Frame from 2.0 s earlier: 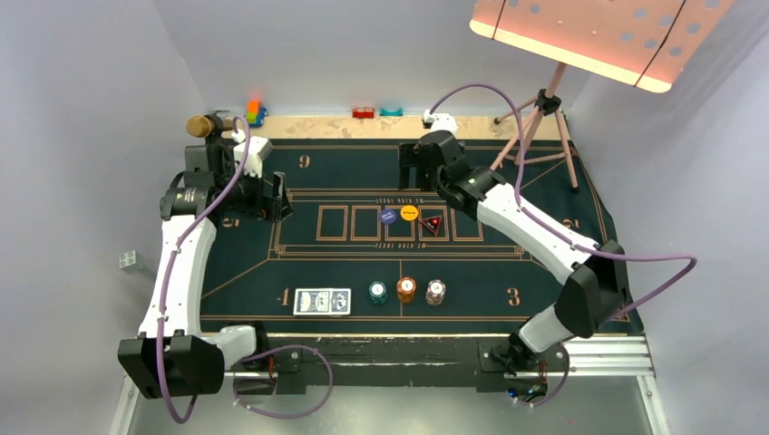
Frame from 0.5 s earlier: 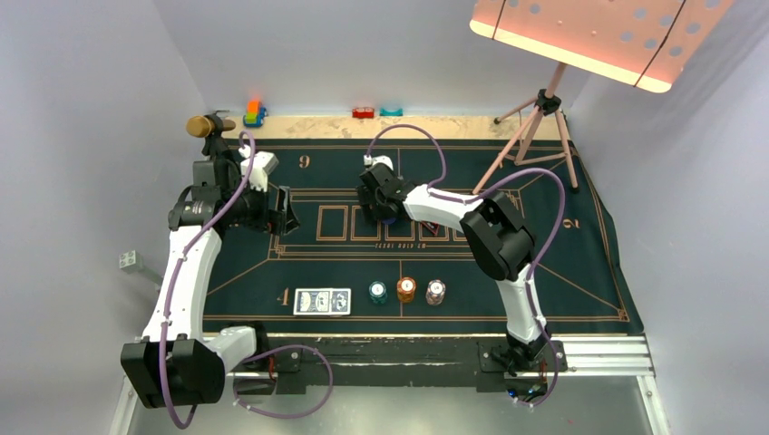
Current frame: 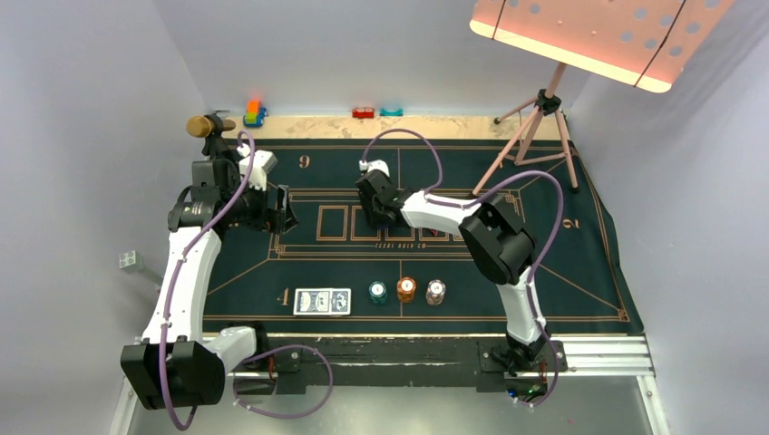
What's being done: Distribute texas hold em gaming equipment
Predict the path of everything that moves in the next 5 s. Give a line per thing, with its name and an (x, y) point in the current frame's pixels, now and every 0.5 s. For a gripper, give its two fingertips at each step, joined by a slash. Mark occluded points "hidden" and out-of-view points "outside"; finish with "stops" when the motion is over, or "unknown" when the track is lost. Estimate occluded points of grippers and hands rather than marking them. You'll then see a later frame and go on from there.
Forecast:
blue round blind button: hidden (351, 256) (349, 255) (347, 254) (323, 259) stops
red and black triangular marker: (431, 225) hidden hidden hidden (431, 225) (431, 225) (431, 225) (431, 225) (431, 225) (438, 232) (445, 238)
robot's right gripper: (372, 219)/(385, 215) (335, 250)/(349, 243) (346, 254)/(364, 245) (351, 259)/(362, 252) (326, 257)/(331, 253) (341, 252)/(357, 243) (394, 222)/(407, 219) (403, 225)/(415, 222) (402, 204)/(407, 203) (409, 203)/(427, 200) (431, 222)/(446, 220)

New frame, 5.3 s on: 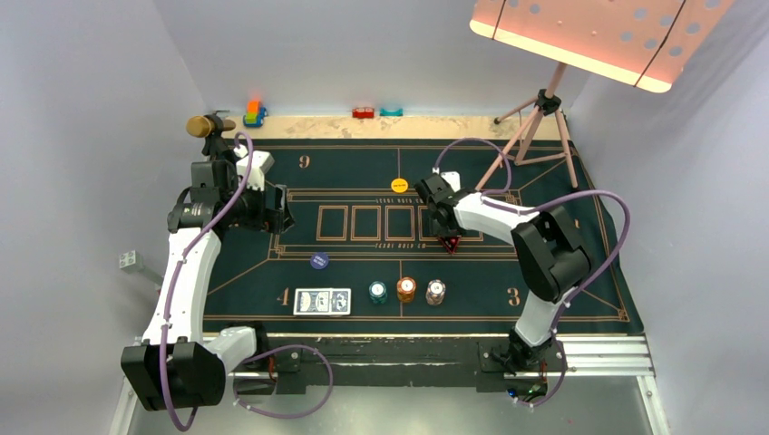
red and black triangular marker: (449, 243) (463, 259) hidden hidden hidden hidden (465, 262) hidden hidden (465, 262) hidden
green poker chips: (377, 290) (377, 290) (377, 290) (377, 290) hidden hidden hidden hidden hidden (335, 246) (335, 246)
robot's right gripper: (444, 232)/(458, 231) (462, 250)/(483, 250) (383, 238)/(413, 227) (361, 281)/(386, 263) (367, 297)/(386, 281) (372, 293)/(383, 283) (359, 277)/(370, 267) (337, 248)/(347, 241) (328, 248)/(339, 241) (323, 249)/(344, 235) (345, 273)/(370, 252)

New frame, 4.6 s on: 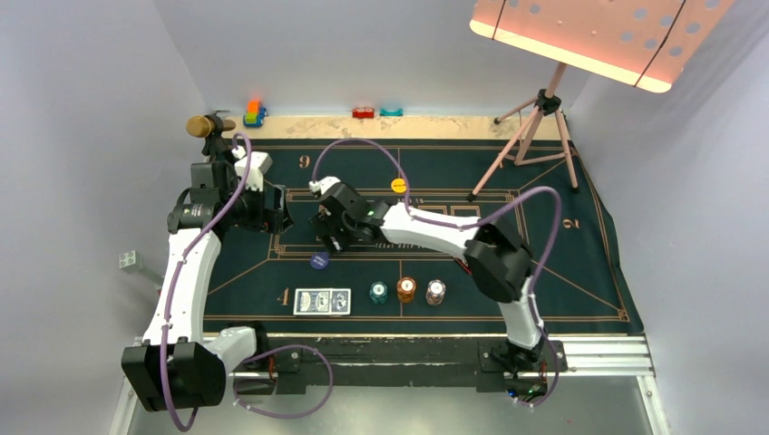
green poker chips: (379, 291) (379, 291) (379, 291) hidden hidden hidden hidden (388, 199) stops
robot's right gripper: (328, 245)/(351, 229) (359, 292)/(383, 269) (369, 295)/(388, 277) (373, 296)/(388, 282) (374, 294)/(384, 285) (375, 238)/(386, 232) (381, 204)/(392, 201) (378, 200)/(397, 195) (374, 203)/(402, 193) (364, 285)/(386, 261) (367, 304)/(385, 278)

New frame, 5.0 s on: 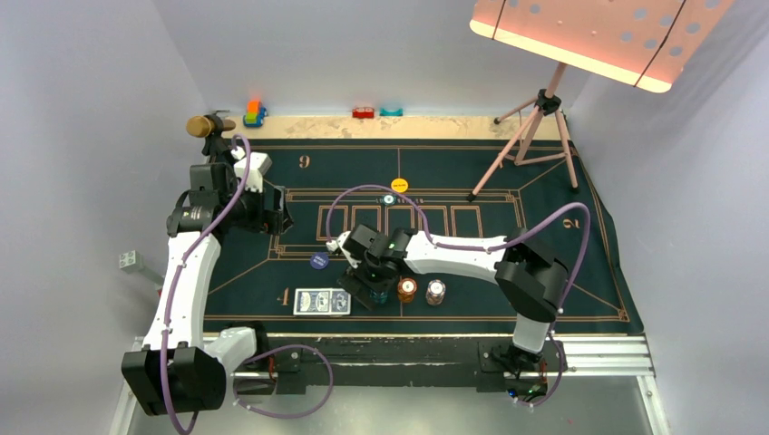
green poker chips: (379, 292) hidden hidden hidden (460, 236) (485, 252) (487, 255) (488, 257) hidden hidden hidden
robot's right gripper: (366, 304)/(385, 278) (371, 303)/(384, 284) (374, 298)/(381, 288) (377, 272)/(386, 263) (456, 233)/(469, 234) (481, 249)/(494, 254) (482, 254)/(499, 262) (481, 243)/(504, 253) (399, 258)/(431, 247) (382, 289)/(408, 268) (392, 293)/(414, 273)

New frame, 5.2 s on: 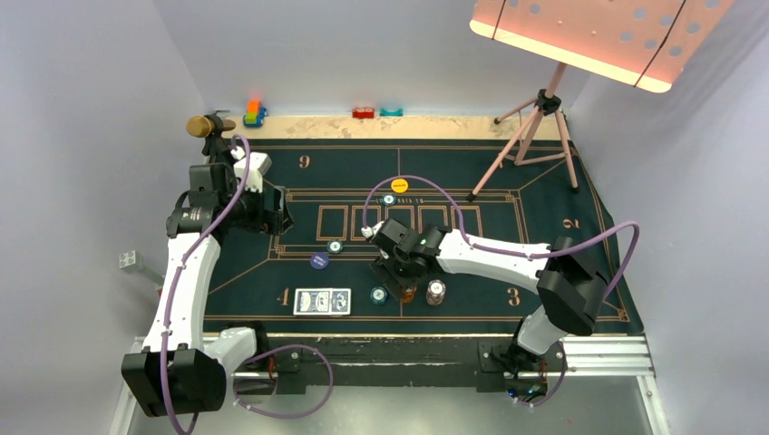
orange poker chips: (406, 287) (406, 287) (391, 275) (362, 265) (346, 262) stops
orange poker chips: (406, 290) (406, 290) (406, 290) (406, 290) (406, 290) (406, 290) (406, 290) (406, 290) (406, 290) (404, 286) (401, 271)
robot's right gripper: (396, 293)/(414, 277) (399, 289)/(409, 280) (386, 275)/(396, 266) (350, 266)/(360, 258) (337, 264)/(347, 256) (332, 267)/(349, 253) (348, 254)/(373, 234) (390, 286)/(413, 268) (397, 292)/(414, 279) (399, 290)/(409, 282) (391, 267)/(402, 260)

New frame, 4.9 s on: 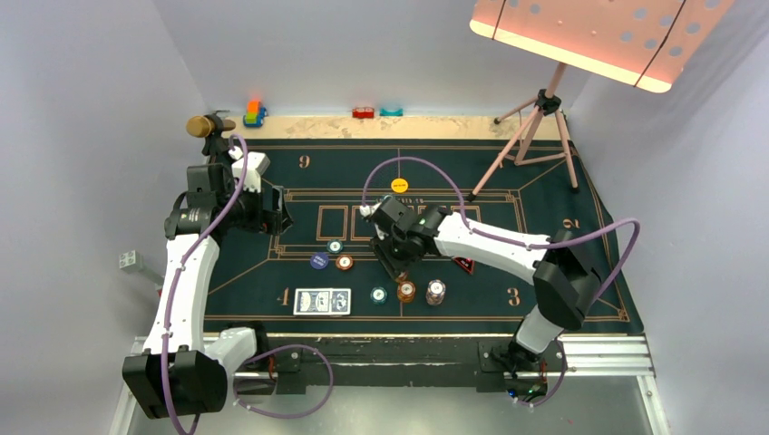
orange poker chips: (400, 275) (406, 242) (413, 208) (411, 200) stops
robot's right gripper: (391, 274)/(402, 266) (411, 212)/(423, 209) (409, 205)/(421, 203) (406, 196)/(417, 195) (402, 196)/(424, 193) (390, 227)/(419, 217) (393, 289)/(420, 273) (395, 291)/(415, 278) (400, 298)/(420, 283) (402, 297)/(414, 287) (403, 297)/(413, 288)

